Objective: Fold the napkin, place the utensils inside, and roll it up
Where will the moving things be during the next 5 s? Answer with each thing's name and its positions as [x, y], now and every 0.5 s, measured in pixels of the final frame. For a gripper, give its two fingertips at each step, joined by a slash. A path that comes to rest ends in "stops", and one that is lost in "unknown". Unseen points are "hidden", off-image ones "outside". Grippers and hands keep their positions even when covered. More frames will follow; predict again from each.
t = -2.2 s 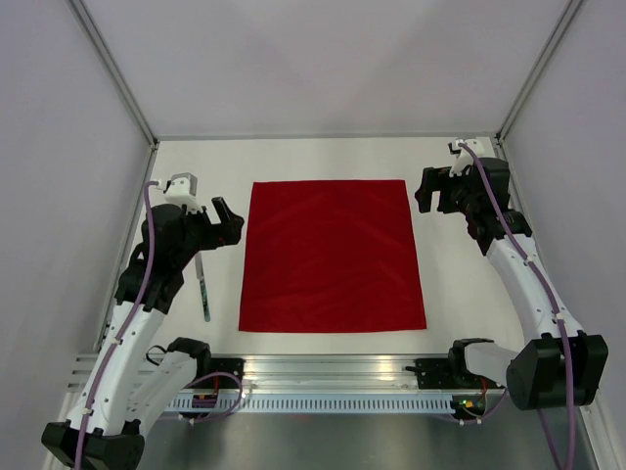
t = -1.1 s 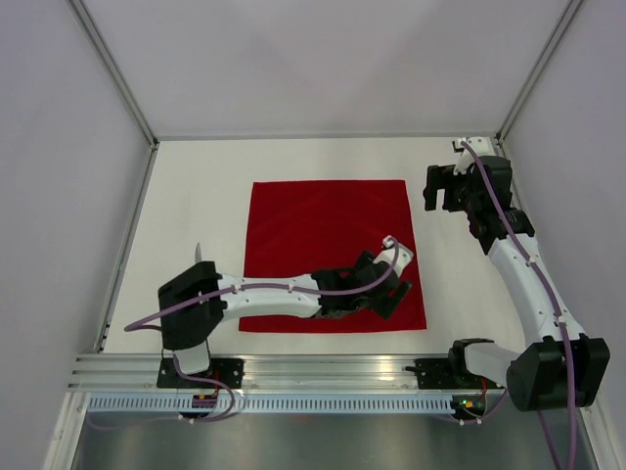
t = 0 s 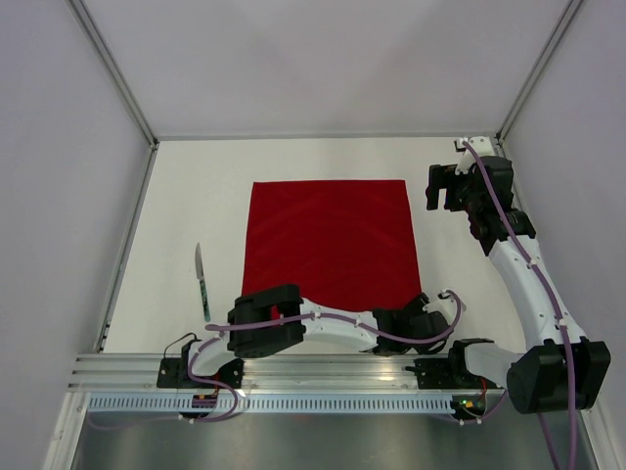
red cloth napkin: [332, 258] [333, 258] [335, 259] [333, 258] [317, 246] [308, 238] [306, 235] [304, 233] stops
robot's left gripper: [416, 316]/[430, 333] [419, 316]/[419, 316] [428, 318]/[428, 318] [401, 275]/[401, 275] [335, 216]/[335, 216] [293, 197]/[293, 197] [283, 188]/[283, 188] [274, 182]/[274, 182] [270, 181]/[270, 181] [268, 178]/[268, 178] [266, 176]/[266, 176]

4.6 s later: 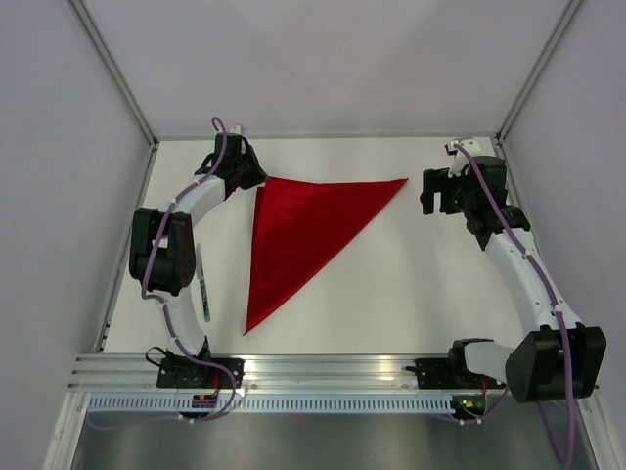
knife with green handle: [202, 282] [202, 282] [202, 282] [202, 282] [202, 282] [206, 278] [213, 263] [247, 233] [303, 204] [328, 242] [334, 246]
robot's left gripper: [267, 178]/[267, 178] [266, 177]/[266, 177] [264, 181]/[267, 179] [231, 191]/[251, 182] [203, 274]/[223, 261] [198, 294]/[215, 279] [217, 267]/[217, 267] [221, 228]/[221, 228] [308, 210]/[308, 210] [329, 240]/[329, 240] [332, 248]/[332, 248]
robot's right gripper: [422, 196]/[455, 191] [422, 197]/[455, 191] [422, 197]/[454, 191] [415, 202]/[446, 195] [405, 211]/[432, 203] [403, 215]/[429, 207] [402, 217]/[427, 209] [401, 218]/[426, 210] [402, 216]/[428, 208] stops

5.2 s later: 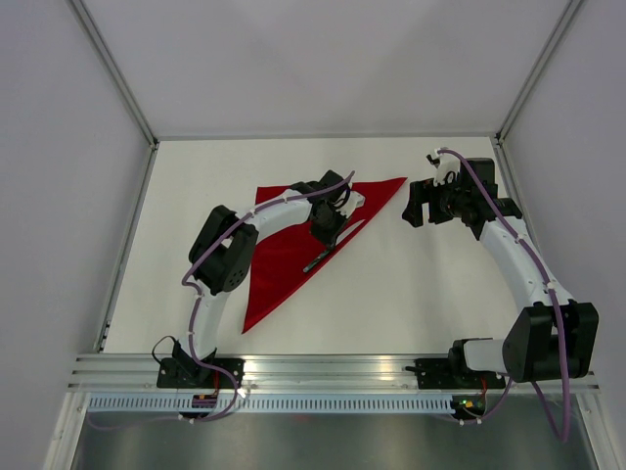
robot's left gripper: [333, 249]/[333, 249] [330, 247]/[336, 251] [331, 232]/[342, 239] [234, 146]/[254, 144] [206, 169]/[226, 166] [203, 174]/[223, 170] [204, 176]/[224, 172] [205, 177]/[225, 174] [209, 177]/[228, 174] [218, 175]/[237, 173] [236, 172]/[254, 170]
robot's right gripper: [404, 214]/[430, 207] [404, 214]/[430, 207] [403, 215]/[429, 207] [322, 260]/[337, 235] [272, 339]/[272, 309] [253, 340]/[253, 315] [249, 336]/[249, 316] [251, 326]/[251, 320] [250, 318]/[250, 317] [253, 301]/[253, 300] [287, 258]/[287, 258]

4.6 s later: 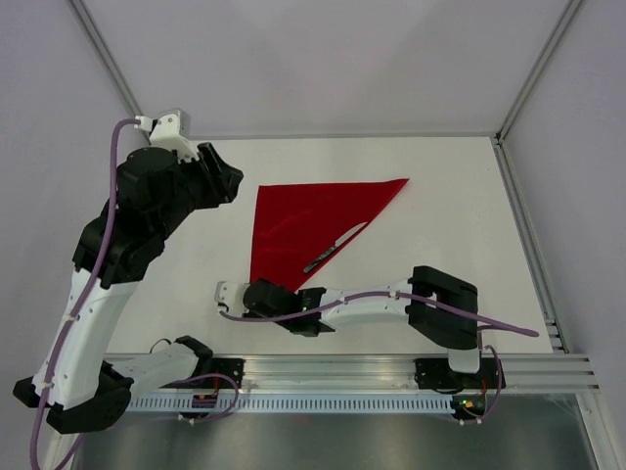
red cloth napkin: [305, 228] [310, 224] [314, 219] [316, 217] stops
robot's left gripper: [223, 175]/[241, 172] [242, 170]/[259, 168] [258, 175]/[275, 174] [277, 189]/[293, 188] [290, 202]/[305, 201] [300, 211]/[314, 211] [306, 216]/[320, 216] [319, 230]/[332, 230] [334, 225]/[348, 225] [346, 228]/[359, 228] [351, 228]/[363, 228]
robot's right gripper: [258, 291]/[258, 291] [300, 246]/[300, 246] [325, 231]/[325, 231] [337, 223]/[337, 223] [347, 223]/[347, 223] [351, 228]/[354, 226] [367, 208]/[382, 203] [404, 189]/[420, 194] [400, 181]/[413, 189] [399, 180]/[407, 185] [402, 181]/[403, 182]

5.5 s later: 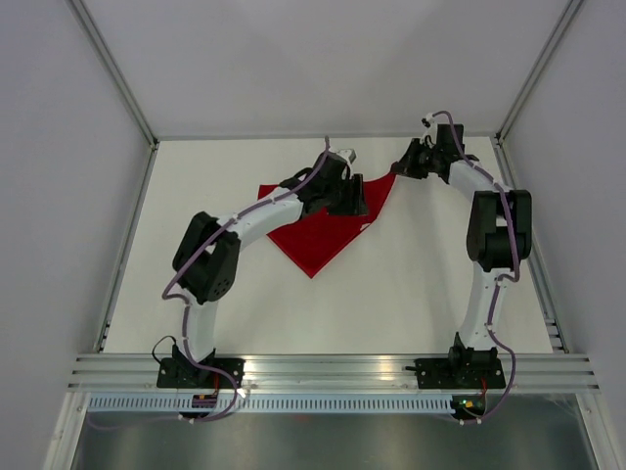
red cloth napkin: [317, 215] [313, 217] [309, 221] [301, 225] [298, 228] stops
robot's left gripper: [352, 212]/[368, 212] [322, 191]/[340, 189] [296, 202]/[313, 199] [285, 202]/[303, 199] [285, 206]/[302, 203] [285, 208]/[303, 205] [281, 202]/[299, 198] [248, 208]/[252, 205] [242, 235]/[242, 235] [249, 235]/[249, 235] [256, 226]/[256, 226]
robot's right gripper: [392, 171]/[393, 171] [359, 190]/[359, 190] [328, 223]/[328, 223] [315, 243]/[315, 243] [308, 261]/[308, 261] [295, 270]/[298, 261] [286, 270]/[291, 258] [331, 217]/[340, 209] [371, 224]/[378, 220] [370, 235]/[376, 231] [356, 245]/[361, 240]

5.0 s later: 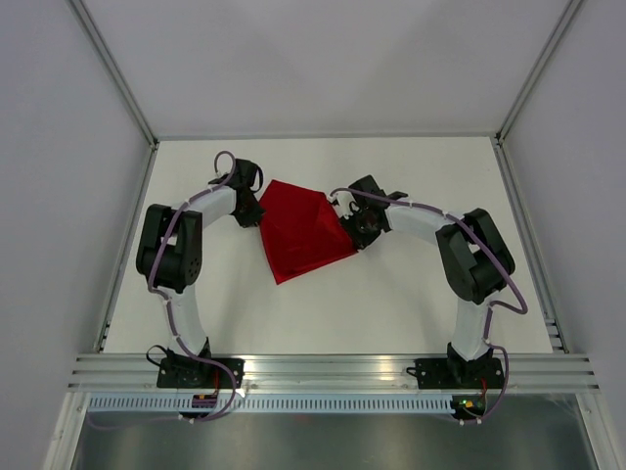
robot's left gripper: [257, 224]/[257, 224] [267, 213]/[268, 212] [269, 207]/[277, 204] [245, 161]/[260, 155] [231, 165]/[248, 159] [228, 169]/[246, 163] [230, 175]/[248, 170] [238, 179]/[255, 177] [252, 183]/[263, 183] [255, 186]/[266, 189] [263, 229]/[278, 238]
robot's right gripper: [356, 246]/[361, 241] [355, 258]/[360, 253] [357, 256]/[362, 251] [348, 241]/[359, 224] [325, 270]/[327, 249] [321, 274]/[321, 257] [318, 270]/[317, 258] [315, 267]/[314, 262] [316, 263]/[315, 262] stops

